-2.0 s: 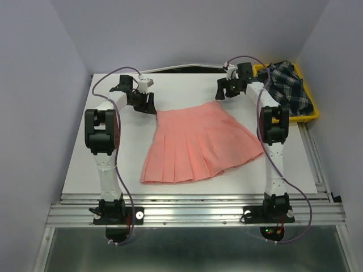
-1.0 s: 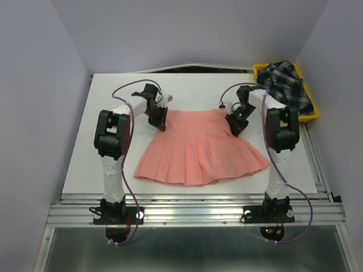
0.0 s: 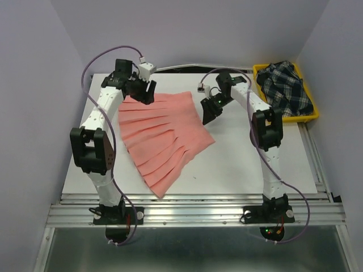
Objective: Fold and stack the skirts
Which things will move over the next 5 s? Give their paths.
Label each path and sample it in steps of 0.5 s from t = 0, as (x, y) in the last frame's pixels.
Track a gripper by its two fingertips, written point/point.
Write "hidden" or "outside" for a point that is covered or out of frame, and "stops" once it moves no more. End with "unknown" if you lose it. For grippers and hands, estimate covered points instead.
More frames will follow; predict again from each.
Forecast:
pink pleated skirt: (162, 138) (174, 146) (181, 152) (183, 154) (183, 154) (183, 154) (183, 154) (183, 151) (184, 144) (184, 156) (183, 160)
robot's left gripper: (144, 96)/(154, 102) (149, 124)/(156, 129) (163, 148)/(165, 152) (164, 117)/(168, 125) (153, 90)/(159, 101) (162, 98)/(166, 108) (162, 108)/(163, 112) (163, 107)/(163, 107) (163, 96)/(163, 96) (159, 129)/(159, 129) (159, 160)/(159, 160)
robot's right gripper: (203, 125)/(206, 122) (213, 155)/(214, 151) (221, 153)/(222, 148) (220, 115)/(226, 108) (213, 118)/(219, 111) (213, 119)/(216, 114) (213, 122)/(217, 115) (216, 118)/(216, 118) (222, 108)/(222, 108) (224, 126)/(224, 126) (221, 151)/(221, 151)

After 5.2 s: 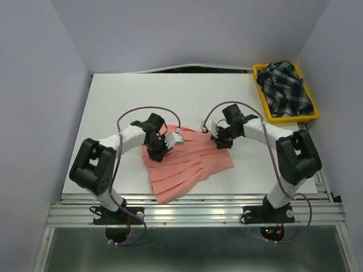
pink pleated skirt: (183, 160) (183, 142) (182, 136) (183, 141) (183, 141) (183, 141) (192, 136) (204, 128) stops
robot's left gripper: (160, 160)/(160, 160) (161, 126)/(161, 126) (155, 117)/(155, 117) (157, 158)/(160, 165) (161, 139)/(164, 147) (161, 158)/(162, 159) (165, 125)/(166, 125) (155, 104)/(158, 105) (187, 144)/(187, 144) (192, 146)/(192, 146) (191, 147)/(191, 147)
robot's right gripper: (220, 147)/(220, 147) (220, 134)/(220, 134) (220, 122)/(220, 122) (221, 143)/(223, 137) (219, 123)/(221, 117) (218, 144)/(219, 142) (213, 160)/(214, 158) (196, 140)/(199, 137) (193, 144)/(199, 143) stops

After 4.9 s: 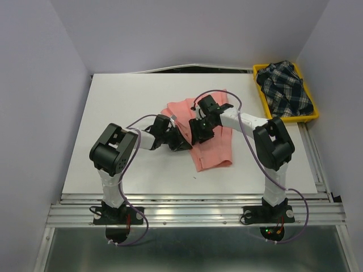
pink pleated skirt: (204, 128) (203, 128) (202, 128) (200, 128) (199, 128) (199, 128) (199, 125) (196, 121) stops
robot's left gripper: (192, 147)/(192, 147) (191, 146)/(191, 146) (191, 146)/(191, 146) (188, 145)/(188, 145) (172, 131)/(180, 129) (195, 155)/(195, 155) (187, 145)/(194, 146) (161, 131)/(167, 150) (179, 151)/(175, 167) (197, 145)/(191, 161) (198, 143)/(194, 157)
robot's right gripper: (192, 144)/(199, 143) (192, 147)/(195, 146) (189, 142)/(189, 142) (186, 149)/(193, 147) (205, 124)/(212, 124) (207, 156)/(209, 158) (206, 154)/(209, 157) (203, 138)/(207, 139) (199, 143)/(203, 143) (196, 143)/(200, 144) (196, 143)/(200, 144)

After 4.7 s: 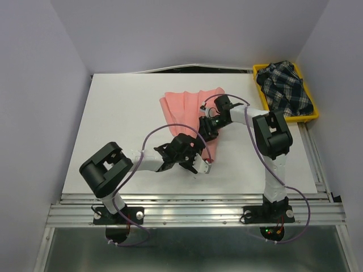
pink pleated skirt: (195, 121) (194, 122) (194, 122) (193, 142) (195, 154) (194, 155) (192, 155) (191, 153) (191, 152) (191, 152) (205, 150)
robot's left gripper: (199, 142)/(194, 158) (195, 148)/(194, 155) (193, 152)/(193, 154) (190, 174)/(190, 176) (198, 168)/(198, 170) (194, 141)/(194, 143) (194, 142)/(194, 144) (191, 135)/(192, 140) (172, 96)/(183, 107) (145, 112)/(162, 114) (137, 112)/(155, 112)
robot's right gripper: (196, 143)/(200, 144) (196, 144)/(200, 144) (192, 139)/(199, 138) (196, 112)/(205, 108) (193, 135)/(195, 134) (191, 144)/(193, 143) (188, 138)/(194, 134) (205, 115)/(214, 114) (220, 116)/(232, 110) (194, 151)/(205, 140) (192, 155)/(203, 145)

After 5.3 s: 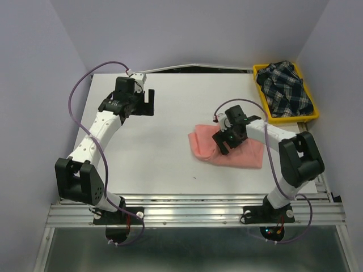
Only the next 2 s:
pink pleated skirt: (227, 147) (254, 153) (274, 156) (276, 151) (276, 149)
robot's left gripper: (135, 108)/(154, 110) (137, 105)/(155, 108) (138, 104)/(156, 107) (139, 103)/(157, 107) (138, 96)/(156, 102)
robot's right gripper: (224, 153)/(236, 144) (265, 172)/(276, 161) (277, 164)/(287, 154) (275, 154)/(286, 143) (271, 115)/(287, 107)

